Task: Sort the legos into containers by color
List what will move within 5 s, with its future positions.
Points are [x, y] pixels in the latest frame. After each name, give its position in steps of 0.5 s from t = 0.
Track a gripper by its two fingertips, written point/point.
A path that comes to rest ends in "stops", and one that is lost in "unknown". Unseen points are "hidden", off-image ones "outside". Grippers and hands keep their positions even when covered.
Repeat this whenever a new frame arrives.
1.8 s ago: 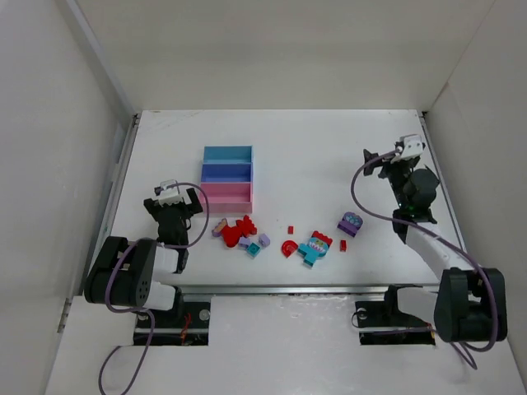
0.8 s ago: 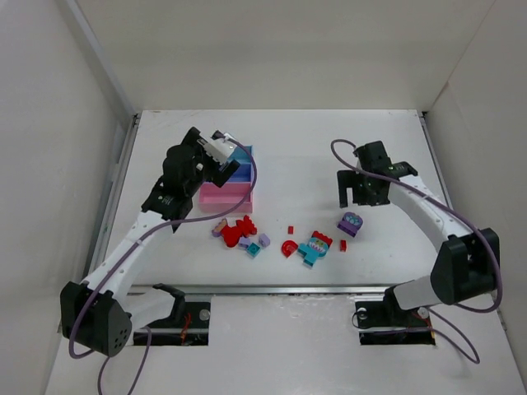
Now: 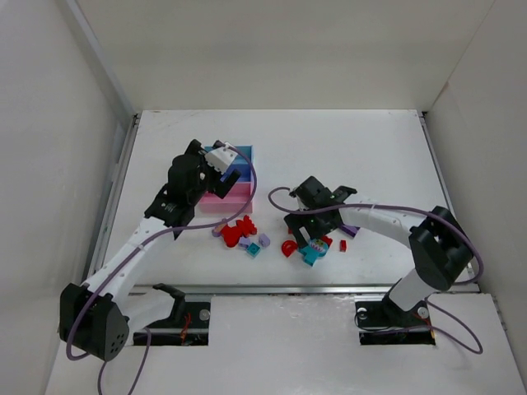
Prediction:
red rectangular brick: [322, 238] [322, 237] [322, 236] [323, 237] [324, 236] [319, 206] hidden hidden hidden [294, 158] [254, 176]
teal square brick: [310, 259] [308, 256] [308, 255] [309, 256] [308, 255] [299, 221] [290, 184] [285, 168] [281, 157] [243, 151] [204, 152]
teal long brick: [309, 251] [307, 248] [307, 247] [308, 248] [308, 246] [300, 213] [292, 176] [287, 160] [284, 150] [248, 146] [208, 147]
teal oval printed brick: [318, 245] [317, 243] [317, 242] [318, 243] [318, 242] [311, 211] [303, 176] [299, 161] [295, 151] [257, 149] [215, 150]
robot's left gripper: [202, 154]/[229, 174] [202, 155]/[229, 176] [202, 159]/[229, 180] [202, 160]/[228, 181] [202, 161]/[228, 181] [219, 162]/[242, 185] [264, 149]/[280, 171] [279, 157]/[287, 168] [280, 159]/[284, 165] [252, 156]/[258, 161] [188, 160]/[198, 163]
robot's right gripper: [300, 246]/[322, 233] [302, 233]/[323, 223] [308, 230]/[324, 224] [309, 232]/[319, 228] [312, 235]/[319, 232] [306, 193]/[313, 192] [304, 148]/[312, 147] [301, 134]/[309, 134] [299, 135]/[307, 135] [299, 141]/[306, 141] [228, 184]/[232, 180]

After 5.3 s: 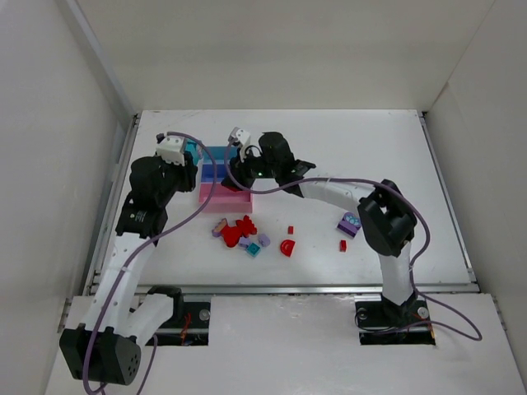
red rectangular brick: [232, 186] [230, 197] stops
teal square brick: [189, 155] [198, 156] [228, 158] [234, 166] [233, 168] hidden hidden hidden hidden hidden hidden
teal long brick: [192, 149] [202, 151] [236, 153] [243, 164] [257, 166] [267, 160] [269, 156] [271, 156] [271, 158] [263, 169] [263, 167]
teal oval printed brick: [198, 151] [207, 152] [247, 153] [252, 164] [266, 166] [275, 162] [278, 158] [279, 158] [280, 159] [270, 170] [271, 169]
robot's left gripper: [186, 164]/[196, 166] [196, 166]/[205, 169] [234, 155]/[237, 165] [239, 168]/[239, 178] [236, 165]/[237, 174] [220, 148]/[225, 155] [213, 149]/[219, 155] [214, 146]/[225, 158] [229, 138]/[233, 162] [266, 147]/[259, 178] [269, 158]/[266, 172]
robot's right gripper: [222, 182]/[225, 177] [223, 187]/[234, 167] [253, 182]/[260, 153] [253, 176]/[255, 160] [259, 174]/[260, 164] [275, 165]/[279, 156] [274, 166]/[279, 157] [274, 165]/[279, 157] [277, 165]/[282, 157] [268, 177]/[272, 168] [267, 177]/[271, 168]

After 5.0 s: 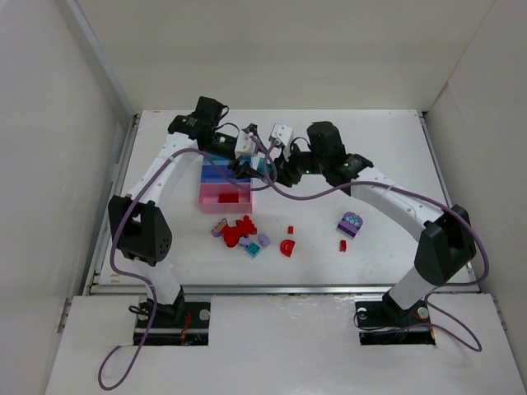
teal long brick: [263, 167] [253, 162] [235, 151] [234, 156] stops
teal oval printed brick: [271, 169] [276, 170] [284, 167] [277, 157] [255, 142] [240, 151] [240, 156] stops
purple flat brick: [348, 228] [348, 228] [348, 228] [348, 228] [348, 228] [348, 228] [348, 228] [348, 228] [348, 228] [348, 228] [337, 185]
robot's left gripper: [270, 154]/[265, 175] [258, 156]/[257, 165] [236, 142]/[238, 150] [229, 137]/[236, 154] [198, 129]/[217, 146] [165, 137]/[193, 146] [168, 131]/[195, 143] [183, 88]/[208, 109] [215, 125]/[235, 146] [212, 123]/[233, 144] [223, 132]/[239, 155]
robot's right gripper: [267, 177]/[271, 168] [273, 179]/[277, 170] [281, 173]/[285, 165] [278, 165]/[282, 157] [249, 141]/[254, 133] [233, 159]/[242, 143] [243, 140]/[263, 121] [334, 177]/[361, 180] [344, 212]/[369, 224] [343, 217]/[361, 226] [330, 169]/[349, 175]

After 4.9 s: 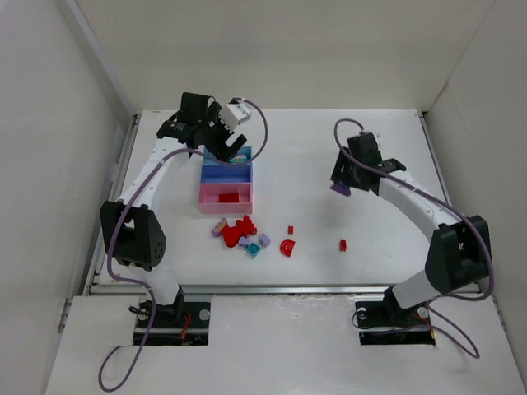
purple flat brick: [340, 189] [307, 149] [292, 135] [292, 136] [285, 139] [255, 154] [234, 164] [227, 178] stops
purple rounded printed brick: hidden [305, 130] [303, 130] [303, 130] [302, 130] [301, 132] [301, 132] [299, 134] hidden [229, 172] [240, 179]
robot's left gripper: [221, 132]/[237, 154] [265, 124]/[280, 149] [280, 121]/[295, 144] [289, 132]/[297, 141] [285, 137]/[290, 142] [246, 153]/[252, 158] [226, 162]/[232, 167] [220, 154]/[236, 167] [158, 142]/[184, 143] [161, 148]/[187, 149] [164, 147]/[189, 149]
robot's right gripper: [334, 178]/[353, 184] [297, 114]/[315, 120] [290, 117]/[308, 123] [289, 117]/[307, 123] [289, 119]/[307, 126] [291, 120]/[309, 127] [291, 121]/[309, 128] [285, 126]/[305, 129] [232, 145]/[248, 145] [219, 160]/[240, 158] [228, 158]/[252, 153]

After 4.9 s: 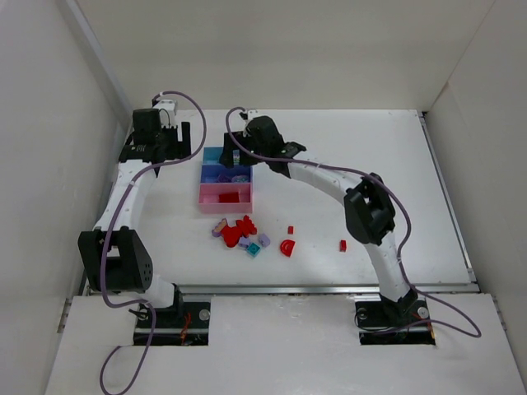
small red brick: [343, 245] [343, 245] [343, 245] [343, 239] [297, 183] hidden [244, 199] stops
robot's left gripper: [163, 148]/[188, 149] [171, 143]/[196, 145] [180, 149]/[204, 150] [176, 150]/[201, 151] [175, 156]/[200, 156] [169, 159]/[194, 159] [168, 159]/[193, 159] [168, 159]/[193, 159] [169, 162]/[194, 161] stops
robot's right gripper: [221, 160]/[243, 156] [312, 186]/[336, 187] [337, 241]/[353, 244] [344, 240]/[344, 240] [296, 176]/[299, 176] [231, 184]/[233, 183] [220, 187]/[236, 178] [279, 190]/[297, 187] [288, 220]/[301, 218] [285, 231]/[296, 228] [290, 226]/[293, 226]

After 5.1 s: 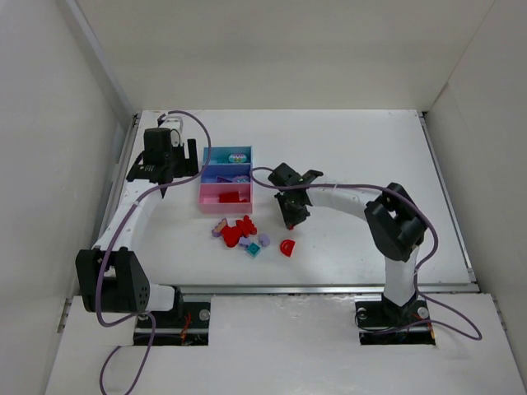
robot's left gripper: [169, 166]/[195, 165] [169, 167]/[194, 166] [169, 166]/[193, 166] [173, 170]/[195, 174] [175, 182]/[196, 186] [174, 179]/[195, 182] [173, 181]/[195, 183] [171, 182]/[193, 184] [172, 185]/[194, 187] [176, 185]/[195, 188] [213, 203]/[219, 221]
robot's right gripper: [289, 225]/[292, 224] [247, 169]/[250, 168] [227, 193]/[240, 185] [242, 198]/[257, 188] [262, 244]/[273, 233] [266, 245]/[271, 240] [262, 227]/[266, 222] [227, 168]/[233, 164] [232, 176]/[237, 173] [225, 179]/[242, 168] [264, 169]/[284, 159]

